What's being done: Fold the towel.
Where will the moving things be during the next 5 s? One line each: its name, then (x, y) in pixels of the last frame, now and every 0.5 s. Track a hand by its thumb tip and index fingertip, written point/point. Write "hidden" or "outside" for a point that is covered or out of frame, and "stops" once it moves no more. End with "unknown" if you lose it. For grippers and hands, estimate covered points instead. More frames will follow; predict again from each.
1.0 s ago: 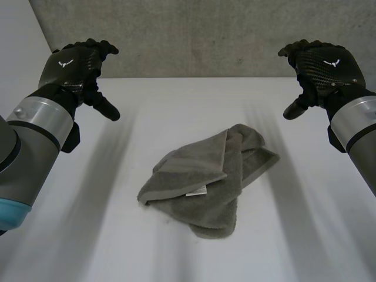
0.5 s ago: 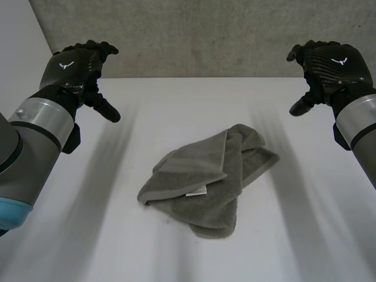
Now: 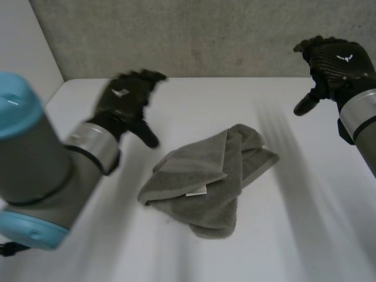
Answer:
gray towel: (207, 179) (207, 177) (207, 163) (204, 133) (204, 140) (199, 150) (196, 146) (194, 137) (203, 147) (211, 156) (214, 157)
left robot hand: (155, 145)/(164, 77) (192, 177)/(208, 142) (165, 144)/(173, 127) (134, 104)/(140, 88) (106, 122)/(110, 109) (85, 124)/(89, 110) (81, 116)/(86, 100) (76, 114)/(81, 99) (84, 120)/(90, 108) (88, 131)/(95, 120) (84, 142)/(91, 130)
right robot hand: (297, 112)/(295, 50) (277, 143)/(265, 95) (247, 142)/(226, 102) (236, 136)/(216, 103) (236, 166)/(210, 131) (271, 189)/(252, 149) (290, 177)/(277, 153) (306, 132)/(297, 114) (308, 120)/(299, 105) (309, 129)/(296, 114) (315, 137)/(298, 123)

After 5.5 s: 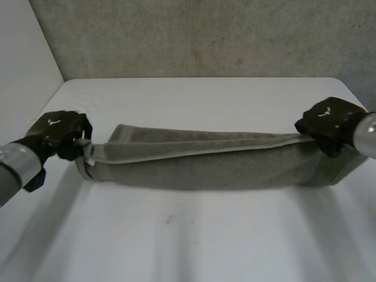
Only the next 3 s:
gray towel: (217, 159) (214, 156) (211, 154) (209, 152) (248, 158) (219, 160) (205, 160)
left robot hand: (80, 152)/(88, 139) (89, 157)/(98, 130) (98, 162)/(109, 121) (107, 166)/(119, 112) (109, 166)/(120, 111) (127, 158)/(141, 102) (152, 164)/(164, 99)
right robot hand: (320, 146)/(300, 132) (320, 154)/(304, 139) (320, 162)/(307, 146) (320, 170)/(311, 154) (316, 108)/(308, 89) (238, 156)/(218, 130) (234, 168)/(217, 143)

